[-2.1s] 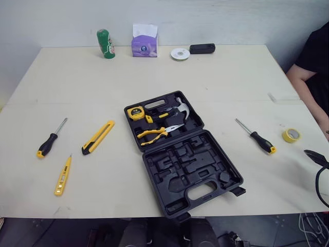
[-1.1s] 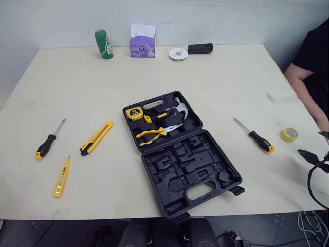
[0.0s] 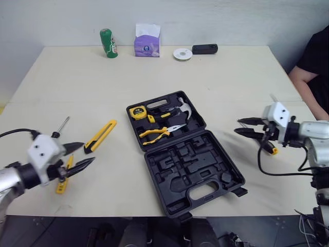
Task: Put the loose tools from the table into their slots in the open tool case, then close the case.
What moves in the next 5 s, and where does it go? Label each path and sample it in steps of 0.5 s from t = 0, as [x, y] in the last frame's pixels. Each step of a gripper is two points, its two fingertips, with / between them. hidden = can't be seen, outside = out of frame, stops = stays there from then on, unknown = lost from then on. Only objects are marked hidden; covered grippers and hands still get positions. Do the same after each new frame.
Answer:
black tool case: [184, 155] [184, 155] [183, 155] [185, 155] [182, 157] [178, 160] [176, 161] [176, 161] [175, 162] [173, 163] [172, 163]
black and yellow flathead screwdriver: [52, 138] [51, 139] [52, 139] [56, 136] [58, 135] [57, 136] [54, 137] [54, 137] [52, 139] [47, 142] [45, 144]
black and yellow Phillips screwdriver: [260, 139] [259, 138] [259, 139] [262, 141] [264, 141] [262, 141] [260, 140] [261, 140] [259, 139] [254, 137] [252, 136]
yellow voltage tester pen: [64, 174] [64, 175] [64, 175] [68, 171] [70, 170] [68, 171] [65, 173] [65, 173] [64, 175] [60, 179] [59, 180]
left gripper: [84, 144]/[95, 157] [129, 151]/[131, 153] [141, 151]/[142, 153] [144, 149]/[145, 151] [143, 147]/[144, 150] [141, 145]/[142, 148] [138, 148]/[138, 150] [93, 147]/[98, 153] outside outside outside
right gripper: [238, 120]/[234, 130] [209, 124]/[208, 126] [204, 124]/[204, 127] [207, 129]/[207, 131] [209, 137]/[209, 140] [210, 146]/[210, 149] [208, 147]/[208, 150] [236, 140]/[233, 147] outside outside outside

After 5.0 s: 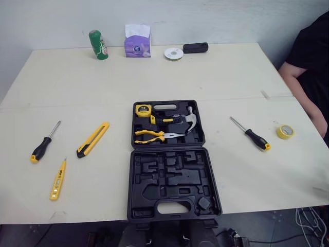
black and yellow flathead screwdriver: [45, 144] [45, 143] [48, 141] [45, 143] [47, 143] [45, 123] [100, 119] [150, 137] [168, 149] [167, 155] [167, 154]
black and yellow Phillips screwdriver: [252, 136] [253, 136] [256, 137] [254, 135] [254, 135] [255, 136] [256, 137] [258, 138] [259, 138] stops
yellow voltage tester pen: [59, 180] [59, 179] [61, 178] [59, 180] [59, 180] [59, 178] [60, 177] [63, 176] [64, 174] [65, 173] [66, 172]
left gripper: outside outside [7, 145]/[30, 147] [30, 150]/[49, 153] [40, 151]/[50, 154] [38, 134]/[48, 137] [93, 124]/[97, 134] [139, 138]/[139, 148] [156, 148]/[154, 156] [156, 152]/[154, 159] [157, 151]/[154, 158]
right gripper: outside [289, 114]/[269, 132] [235, 99]/[226, 126] [216, 102]/[213, 132] [213, 105]/[211, 135] [214, 108]/[211, 137] [228, 117]/[223, 144] [238, 129]/[232, 155] [240, 135]/[234, 160] [238, 136]/[232, 162] [233, 135]/[227, 161]

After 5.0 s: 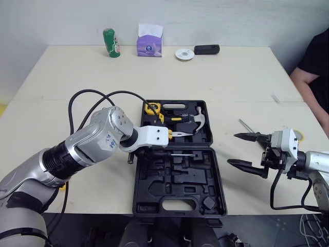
black tool case: [178, 161] [178, 160] [177, 158] [178, 158] [177, 158] [177, 158] [178, 160] [178, 164] [176, 165] [174, 164] [172, 164]
black and yellow flathead screwdriver: [167, 154] [167, 153] [166, 152] [167, 152] [167, 152] [166, 152] [167, 154] [167, 158] [165, 159] [164, 158] [161, 158]
black and yellow Phillips screwdriver: [261, 139] [262, 140] [261, 140] [262, 140] [261, 140] [261, 140] [261, 142] [259, 145] [258, 145] [257, 142] [254, 140]
yellow voltage tester pen: [66, 172] [68, 171] [67, 172] [68, 171] [67, 171] [67, 172] [69, 172] [72, 175] [70, 177] [64, 178] [61, 181]
left gripper: [157, 151]/[154, 158] [161, 145]/[158, 160] [171, 137]/[169, 153] [170, 140]/[170, 142] [170, 145]/[170, 148] [170, 148]/[170, 151] [170, 151]/[170, 153] [170, 155]/[170, 157] [165, 150]/[165, 153] [118, 139]/[126, 148] [58, 135]/[77, 154]
right gripper: [233, 135]/[227, 161] [230, 135]/[224, 161] [229, 136]/[223, 162] [230, 137]/[224, 162] [231, 138]/[225, 163] [232, 139]/[225, 164] [232, 140]/[225, 164] [231, 140]/[223, 164] [234, 138]/[225, 162] [267, 135]/[251, 156] [307, 135]/[282, 152]

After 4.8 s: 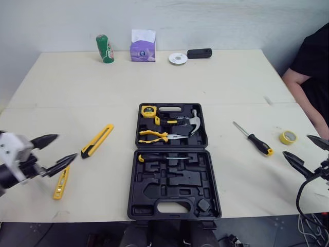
black and yellow Phillips screwdriver: [256, 140] [251, 139] [249, 137] [250, 137] [252, 137] [251, 137] [249, 136] [231, 127] [192, 139] [178, 161] [178, 164]
yellow voltage tester pen: [62, 180] [59, 183] [57, 184] [58, 184] [59, 183] [58, 183] [57, 183] stops
left gripper: [58, 135]/[77, 154] outside outside outside [112, 129]/[122, 157] [141, 137]/[146, 169] [147, 141]/[151, 175] [140, 142]/[145, 176] [122, 149]/[128, 179] [114, 158]/[121, 187] [114, 160]/[121, 189]
right gripper: [307, 135]/[282, 152] outside outside outside [288, 134]/[272, 147] [268, 137]/[257, 150] [258, 138]/[251, 146] [238, 128]/[233, 137] [203, 136]/[200, 149] [188, 156]/[187, 167] [187, 160]/[186, 169]

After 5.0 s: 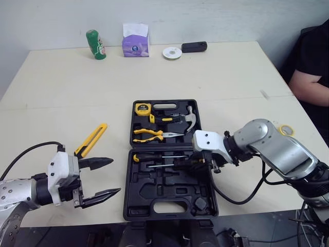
left gripper: [114, 160]/[121, 189] [115, 162]/[122, 191] [118, 163]/[125, 192] [117, 162]/[125, 191] [118, 161]/[125, 189] [118, 159]/[125, 188] [117, 163]/[124, 192] [116, 168]/[123, 197] [83, 161]/[97, 185] outside outside
right gripper: [187, 160]/[186, 169] [187, 158]/[186, 171] [187, 152]/[189, 176] [191, 145]/[194, 164] [183, 154]/[184, 165] [174, 163]/[174, 166] [173, 163]/[173, 166] [171, 163]/[171, 167] [207, 136]/[204, 145] [289, 127]/[270, 141] [314, 130]/[290, 143]

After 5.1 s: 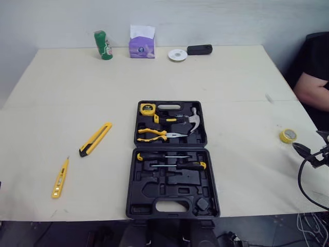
yellow voltage tester pen: [60, 179] [64, 175] [62, 177] [66, 173] [67, 172] [69, 171] [66, 171] [76, 153] [112, 138] [160, 162] [164, 170]
left gripper: outside outside [1, 153]/[31, 158] [34, 157]/[64, 158] [46, 166]/[71, 165] [58, 174]/[79, 173] [60, 176]/[73, 174] [71, 156]/[80, 158] [108, 137]/[114, 145] [153, 157]/[156, 168] [156, 164]/[157, 173]
right gripper: [316, 131]/[292, 144] [308, 134]/[286, 148] [254, 109]/[241, 130] [210, 109]/[205, 140] [203, 118]/[202, 151] [197, 126]/[199, 161] [199, 133]/[201, 166] [208, 132]/[209, 163] [219, 128]/[217, 157] [225, 131]/[220, 160] [221, 137]/[215, 167]

